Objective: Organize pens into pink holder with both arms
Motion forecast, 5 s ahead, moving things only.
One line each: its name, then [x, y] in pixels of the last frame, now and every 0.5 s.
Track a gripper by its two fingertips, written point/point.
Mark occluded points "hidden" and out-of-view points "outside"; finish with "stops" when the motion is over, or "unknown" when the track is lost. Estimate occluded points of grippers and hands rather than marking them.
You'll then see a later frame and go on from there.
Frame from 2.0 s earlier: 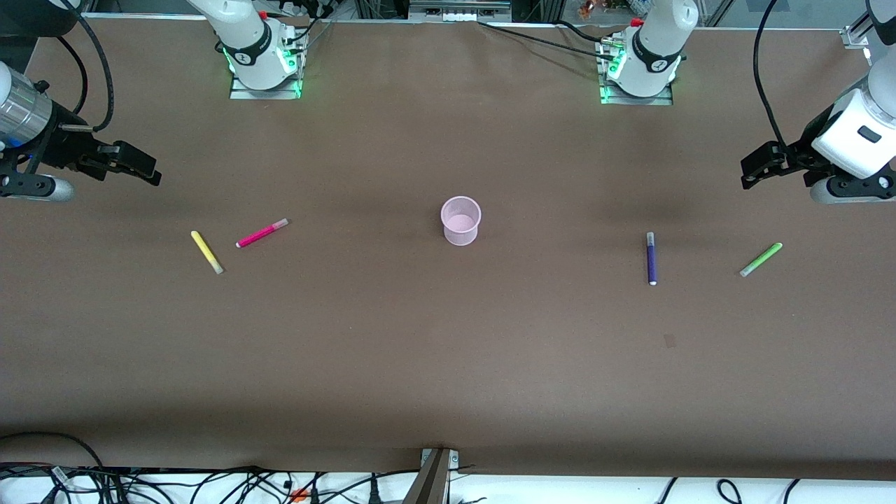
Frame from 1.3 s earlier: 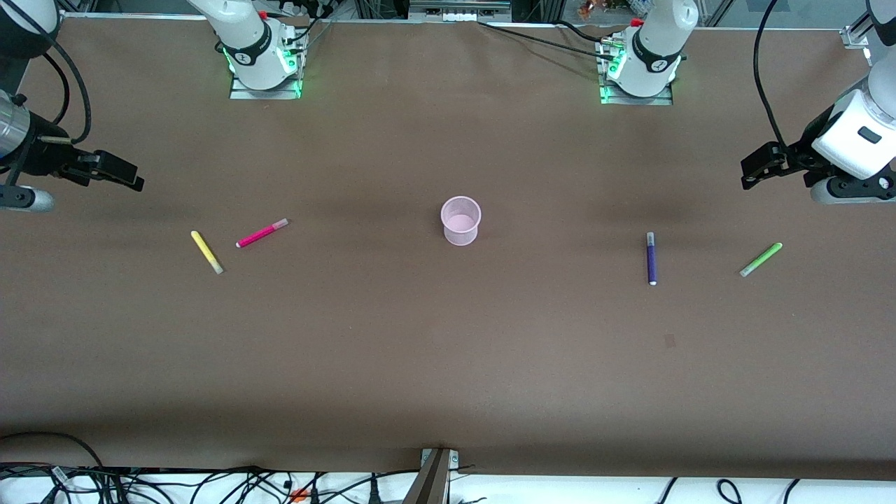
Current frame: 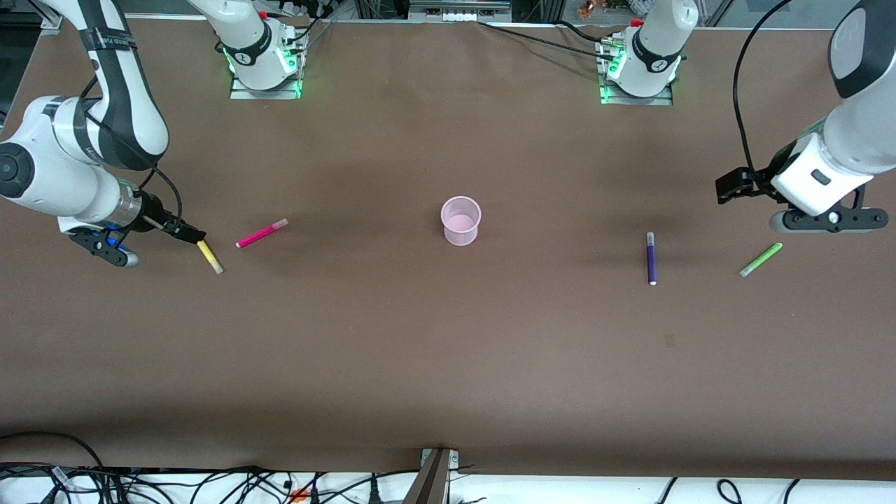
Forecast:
pink pen: [263, 232] [263, 232] [263, 232] [263, 232] [263, 233] [262, 235] [274, 231] [306, 227] [346, 234] [395, 240] [430, 237]
purple pen: [651, 259] [651, 259] [651, 259] [651, 259] [652, 259] [653, 258] [650, 255] [648, 253] [657, 259] [640, 246] [621, 234]
robot's left gripper: [720, 197]/[773, 197] [687, 206]/[736, 207] [653, 251]/[696, 254] [629, 269]/[667, 274] [634, 275]/[670, 282] [647, 278]/[657, 280] [644, 277]/[651, 278] [635, 274]/[642, 277] [638, 278]/[644, 282] [627, 260]/[630, 266] [617, 245]/[616, 252]
robot's right gripper: [169, 217]/[201, 236] [193, 223]/[220, 245] [226, 230]/[248, 253] [246, 231]/[267, 253] [247, 232]/[266, 253] [254, 241]/[258, 246] [261, 235]/[265, 239] [289, 233]/[294, 239] [332, 242]/[337, 247] [382, 245]/[386, 251] [420, 239]/[424, 244]

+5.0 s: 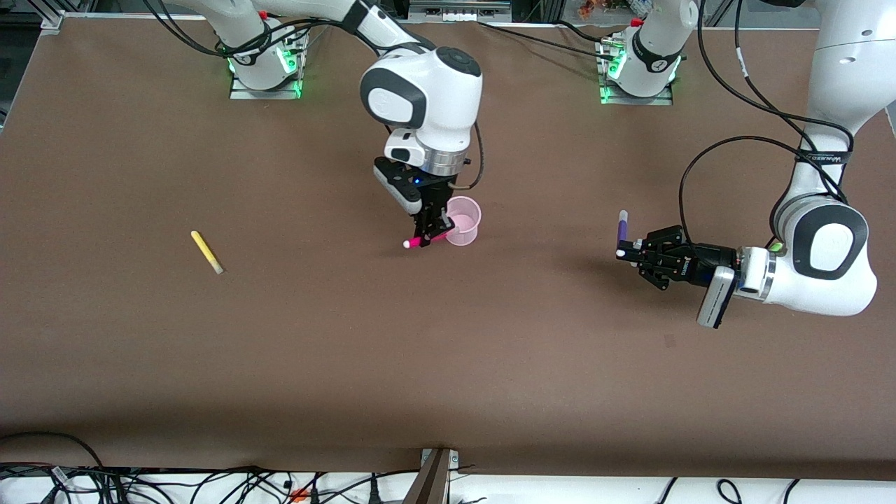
pink pen: [430, 238] [435, 220] [435, 217] [441, 219] [448, 220] [455, 220] stops
purple pen: [622, 234] [618, 231] [611, 230] [610, 230] [608, 230] [594, 231] [548, 238] [465, 228] [456, 214] stops
robot's left gripper: [618, 245]/[616, 252] [617, 237]/[614, 245] [612, 235]/[610, 244] [612, 235]/[609, 244] [611, 235]/[608, 243] [607, 233]/[604, 242] [545, 241]/[543, 249] [455, 228]/[454, 236] [448, 209]/[447, 217] [462, 203]/[462, 235] [494, 214]/[504, 249]
robot's right gripper: [419, 240]/[423, 245] [421, 223]/[426, 228] [421, 216]/[425, 221] [430, 221]/[435, 226] [434, 218]/[440, 224] [425, 195]/[448, 224] [301, 183]/[339, 214] [168, 205]/[216, 220] [161, 216]/[206, 225] [122, 214]/[168, 221] [101, 210]/[150, 216]

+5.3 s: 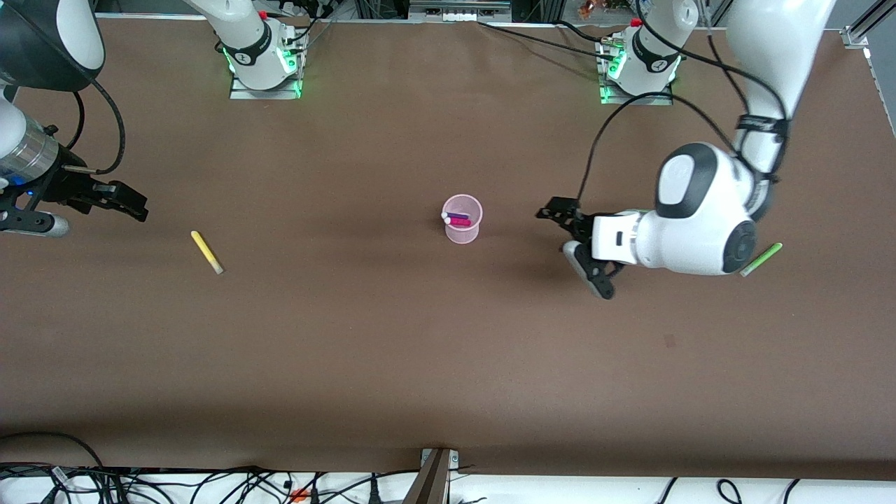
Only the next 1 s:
robot's left gripper: [539, 213]/[561, 244] [651, 232]/[698, 249] [746, 209]/[804, 207]

